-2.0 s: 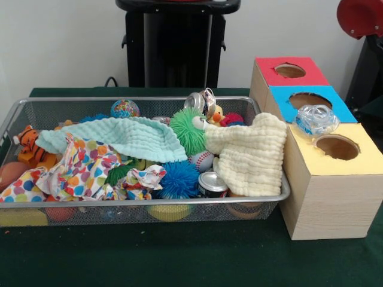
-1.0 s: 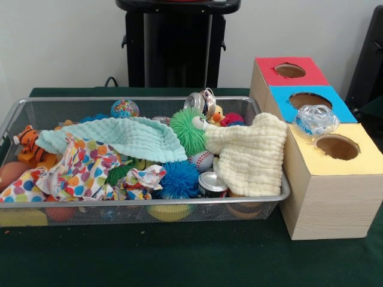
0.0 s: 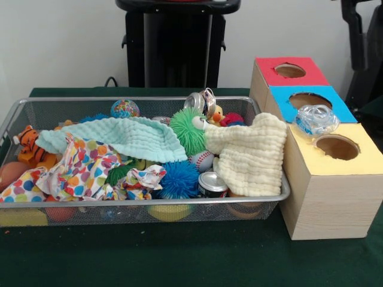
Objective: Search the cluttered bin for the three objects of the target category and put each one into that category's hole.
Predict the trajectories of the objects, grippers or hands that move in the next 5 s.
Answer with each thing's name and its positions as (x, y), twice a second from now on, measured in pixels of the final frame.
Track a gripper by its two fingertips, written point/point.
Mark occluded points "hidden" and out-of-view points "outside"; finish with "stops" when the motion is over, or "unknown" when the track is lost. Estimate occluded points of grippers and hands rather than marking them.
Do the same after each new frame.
gripper: (380, 59)/(363, 68) (363, 61)/(345, 69) (366, 60)/(347, 69) (352, 72)/(332, 82) (335, 91)/(314, 102) (329, 101)/(309, 112) (326, 106)/(306, 117) (327, 111)/(307, 122) (332, 116)/(312, 126) (335, 131)/(315, 141) (333, 150)/(314, 161)

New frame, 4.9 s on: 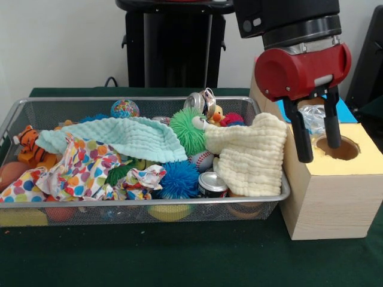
gripper: (334, 148)/(314, 159) (334, 152)/(316, 162) (327, 148)/(310, 158) (306, 148)/(288, 158) (308, 142)/(291, 151) (312, 134)/(297, 142) (317, 132)/(303, 139) (320, 133)/(306, 140) (315, 137)/(300, 143) (303, 148)/(289, 155) (300, 151)/(287, 158)

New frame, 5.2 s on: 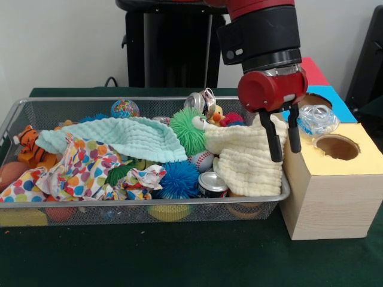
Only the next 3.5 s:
gripper: (297, 152)/(285, 159) (294, 150)/(282, 156) (291, 147)/(281, 152) (292, 146)/(283, 150) (291, 145)/(282, 149) (298, 142)/(290, 146) (319, 137)/(313, 141) (324, 135)/(316, 139)

